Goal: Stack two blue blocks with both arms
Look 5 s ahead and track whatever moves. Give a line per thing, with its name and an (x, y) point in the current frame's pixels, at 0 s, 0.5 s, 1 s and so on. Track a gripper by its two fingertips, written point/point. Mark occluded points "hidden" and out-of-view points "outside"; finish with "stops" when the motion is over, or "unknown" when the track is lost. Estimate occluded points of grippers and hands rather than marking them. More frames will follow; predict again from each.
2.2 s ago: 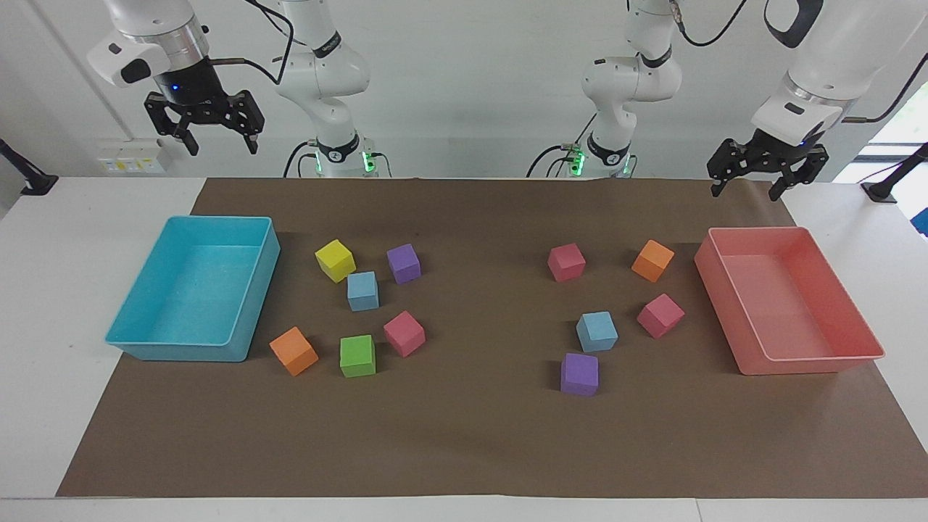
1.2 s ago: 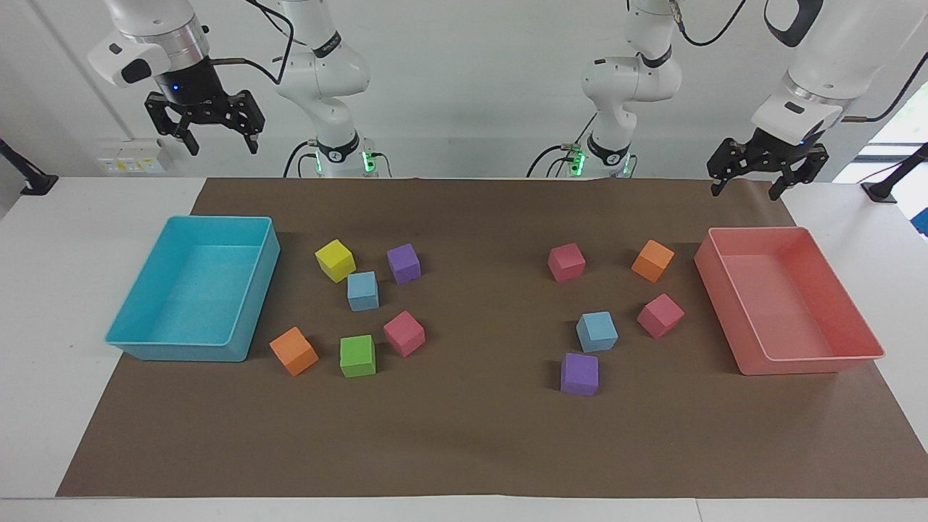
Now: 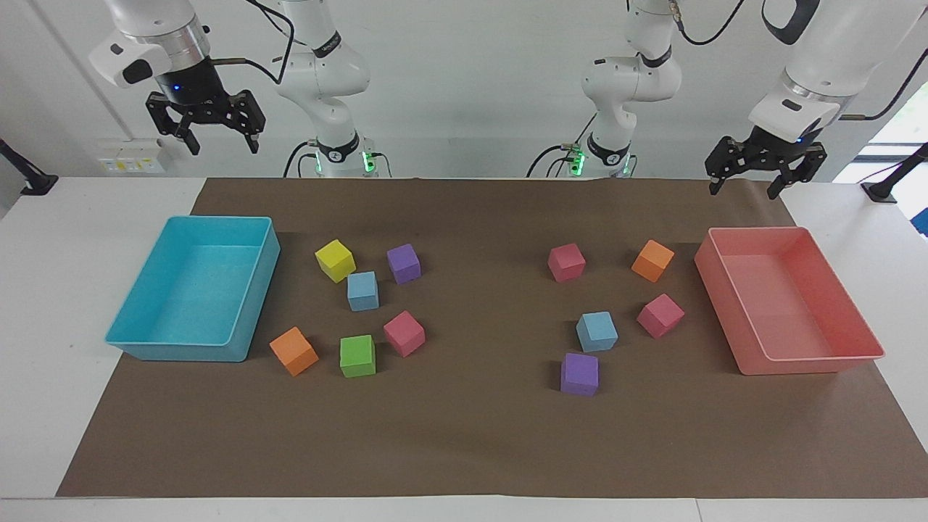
robot's right gripper: (198, 150)/(252, 149) (198, 149)/(253, 148) (199, 149)/(253, 148) (199, 149)/(253, 148) (199, 149)/(253, 148) (203, 147)/(258, 145) (252, 183)/(303, 181) (295, 223)/(342, 222) (329, 269)/(370, 270) (333, 278)/(373, 279) (342, 288)/(380, 289)

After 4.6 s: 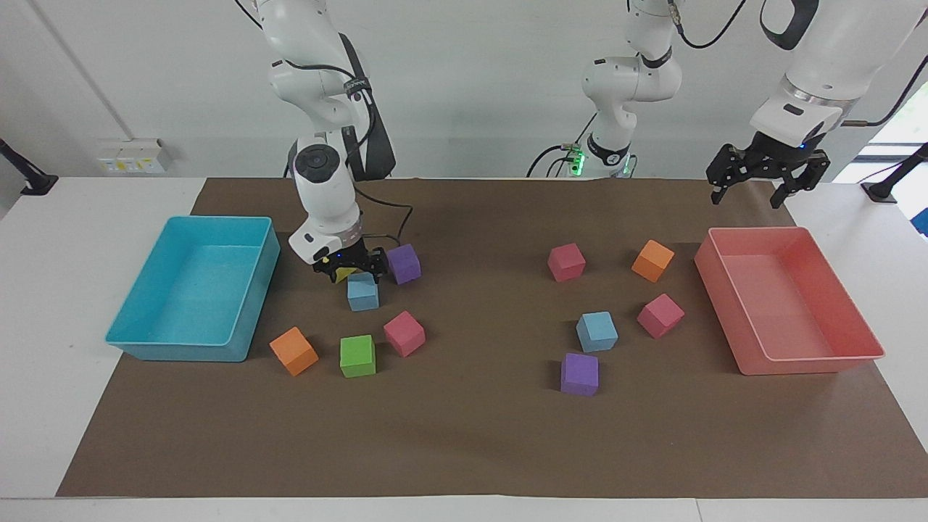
light blue block: (362, 291) (362, 291) (362, 291) (367, 291) (369, 273) (393, 265) (438, 275) (476, 297) (489, 306) stops
robot's left gripper: (721, 199)/(777, 202) (721, 199)/(776, 202) (719, 200)/(775, 203) (718, 200)/(774, 203) (717, 206)/(773, 210) (710, 243)/(765, 247) (664, 283)/(716, 286) (621, 314)/(668, 314) (595, 327)/(638, 327) (588, 332)/(630, 330) (582, 336)/(622, 333)
robot's right gripper: (335, 280)/(374, 281) (342, 289)/(380, 289) (343, 290)/(380, 290) (353, 292)/(376, 292) (355, 273)/(380, 272) (371, 259)/(397, 256) (425, 273)/(450, 271) (463, 300)/(488, 300) (474, 307)/(498, 306) stops

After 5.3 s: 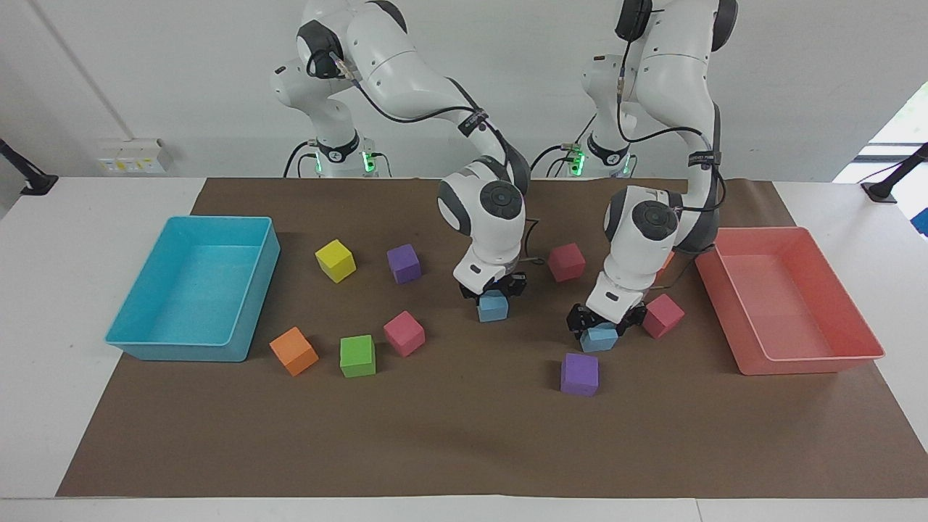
light blue block: (596, 332) (596, 332) (596, 332) (599, 331) (594, 325) (565, 310) (521, 296) (501, 289) (495, 287) stops
robot's left gripper: (580, 338)/(619, 334) (580, 338)/(618, 333) (581, 338)/(616, 333) (585, 338)/(608, 335) (586, 330)/(610, 327) (554, 314)/(580, 312) (509, 298)/(534, 297) (488, 293)/(513, 292) (481, 290)/(506, 290) stops
robot's right gripper: (477, 304)/(500, 303) (476, 302)/(502, 301) (469, 295)/(509, 293) (458, 298)/(498, 295) (452, 305)/(483, 299) (454, 300)/(465, 298) (455, 299)/(455, 298) stops

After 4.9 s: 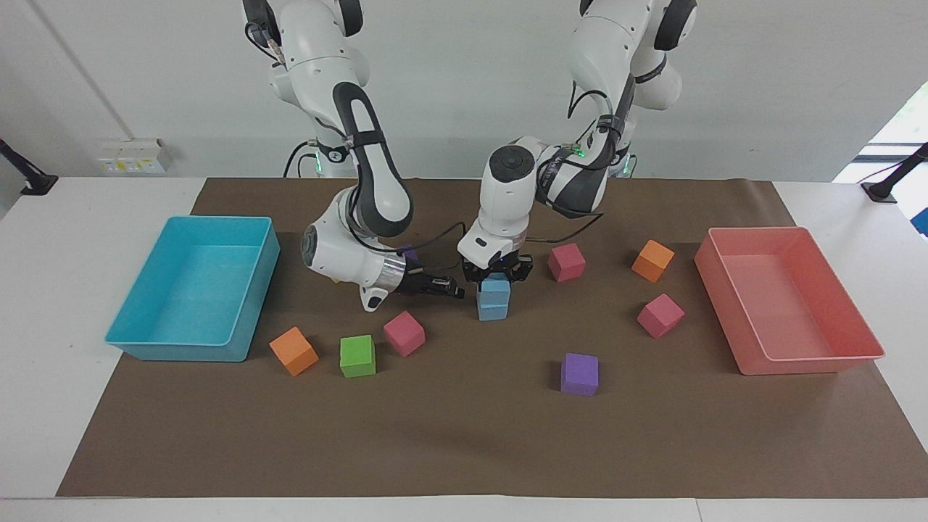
robot's left gripper: (481, 291)/(506, 290) (480, 291)/(505, 291) (475, 290)/(511, 290) (473, 290)/(513, 289) (491, 285)/(533, 283) (546, 275)/(591, 274) (608, 267)/(655, 269) (652, 242)/(703, 245) (704, 187)/(759, 194) stops
robot's right gripper: (461, 295)/(461, 295) (461, 295)/(461, 295) (461, 295)/(461, 295) (461, 295)/(461, 295) (461, 295)/(461, 295) (460, 294)/(461, 294) (436, 289)/(437, 289) (399, 286)/(400, 286) (354, 274)/(383, 269) (305, 243)/(356, 239) (245, 189)/(299, 190)

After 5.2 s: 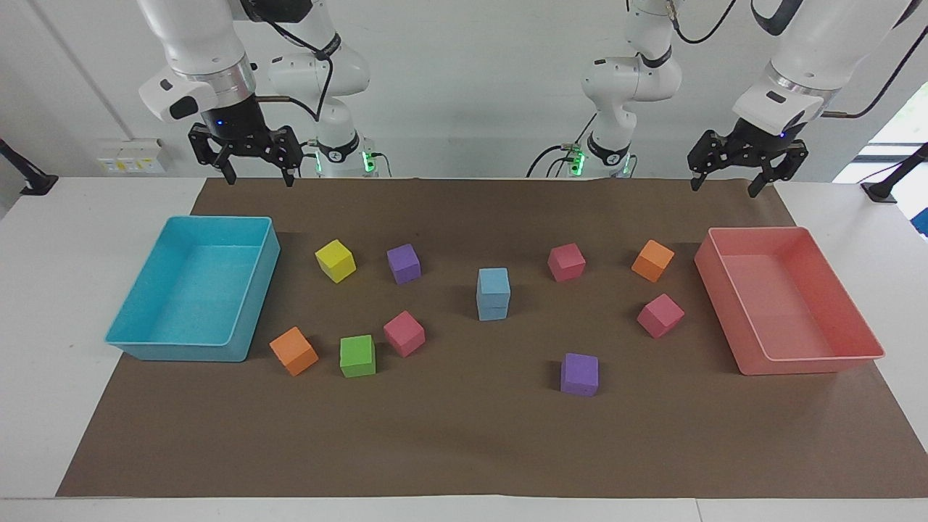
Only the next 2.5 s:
robot's left gripper: (700, 186)/(754, 191) (703, 187)/(756, 191) (699, 201)/(752, 206) (694, 206)/(746, 210) (696, 200)/(749, 204) (698, 197)/(750, 200)
robot's right gripper: (232, 179)/(286, 182) (204, 168)/(257, 172) (200, 154)/(254, 155) stops

